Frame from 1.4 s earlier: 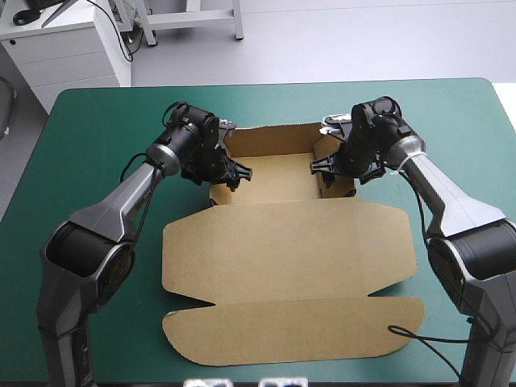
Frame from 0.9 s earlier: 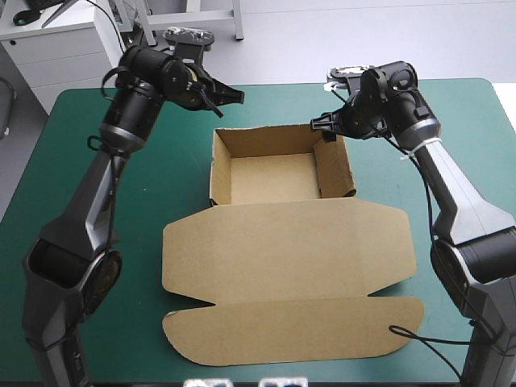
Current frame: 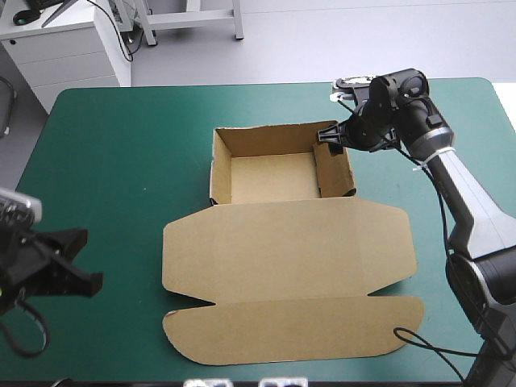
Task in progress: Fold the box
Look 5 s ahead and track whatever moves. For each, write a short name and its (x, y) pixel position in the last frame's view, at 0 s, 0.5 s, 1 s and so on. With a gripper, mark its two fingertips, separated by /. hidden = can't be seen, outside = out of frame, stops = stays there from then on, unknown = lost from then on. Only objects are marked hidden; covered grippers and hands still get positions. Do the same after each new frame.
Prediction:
brown cardboard box: (289, 253) (290, 252) (296, 235) (382, 208) (448, 187) (442, 194) (436, 200) stops
left gripper: (85, 232)/(99, 282) (86, 304)/(100, 359) (95, 310)/(108, 369) (95, 311)/(108, 370) (95, 311)/(108, 370) (92, 312)/(107, 370) (92, 313)/(107, 370) (99, 318)/(111, 375) (107, 318)/(116, 377) (113, 306)/(123, 369) (117, 303)/(125, 368)
right gripper: (335, 153)/(369, 150) (329, 179)/(348, 175) (345, 163)/(351, 162) (440, 152)/(443, 153) (514, 141)/(514, 143) (508, 127)/(514, 133) (491, 131)/(505, 135) (441, 193)/(460, 177) (408, 264)/(430, 227) (422, 343)/(444, 284) (431, 372)/(456, 305)

